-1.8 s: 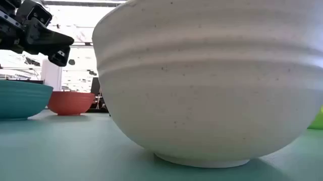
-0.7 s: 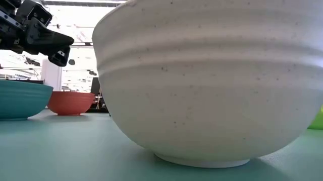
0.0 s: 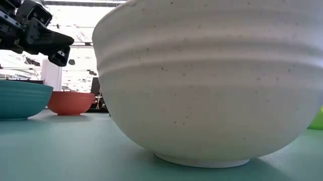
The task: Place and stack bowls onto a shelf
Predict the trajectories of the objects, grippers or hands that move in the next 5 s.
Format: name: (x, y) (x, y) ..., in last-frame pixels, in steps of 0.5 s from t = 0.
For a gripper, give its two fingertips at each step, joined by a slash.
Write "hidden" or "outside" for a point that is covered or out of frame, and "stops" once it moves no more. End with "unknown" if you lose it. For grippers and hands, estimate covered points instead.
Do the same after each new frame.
black gripper: (74, 41)/(71, 39) (74, 41)/(71, 39) (75, 41)/(72, 39) (78, 39)/(76, 38) (83, 37)/(81, 35) (88, 35)/(87, 32) (81, 42)/(85, 36) (63, 63)/(72, 61) (67, 73)/(78, 72) (91, 58)/(100, 54) (102, 57)/(112, 52)

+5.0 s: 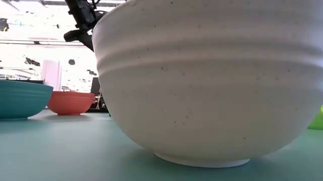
black gripper: (102, 57)/(112, 52) (103, 57)/(113, 52) (105, 57)/(114, 52) (109, 55)/(119, 49) (114, 51)/(123, 46) (120, 46)/(128, 39) (118, 43)/(126, 36) (121, 41)/(129, 34) (123, 38)/(132, 31) (127, 35)/(135, 27) (133, 33)/(140, 24)

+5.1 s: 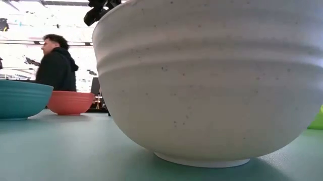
black gripper: (134, 32)/(141, 23) (149, 29)/(155, 21) (169, 23)/(175, 15) (169, 18)/(175, 10) outside outside outside outside outside outside outside

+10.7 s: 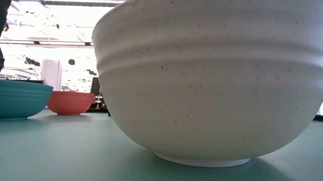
black gripper: outside outside outside outside outside outside outside (161, 55)/(173, 50) (153, 64)/(164, 59) (148, 71)/(159, 66) (148, 71)/(159, 66)

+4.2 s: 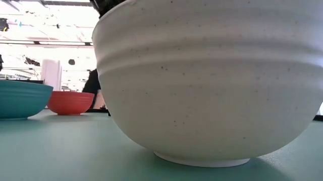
black gripper: (147, 70)/(158, 65) (149, 71)/(160, 66) (147, 70)/(158, 65) (152, 67)/(164, 62) (158, 65)/(169, 60) (160, 65)/(171, 60) (161, 64)/(172, 59) (155, 61)/(167, 56) (151, 58)/(163, 53) (143, 50)/(154, 45) (139, 40)/(150, 35)

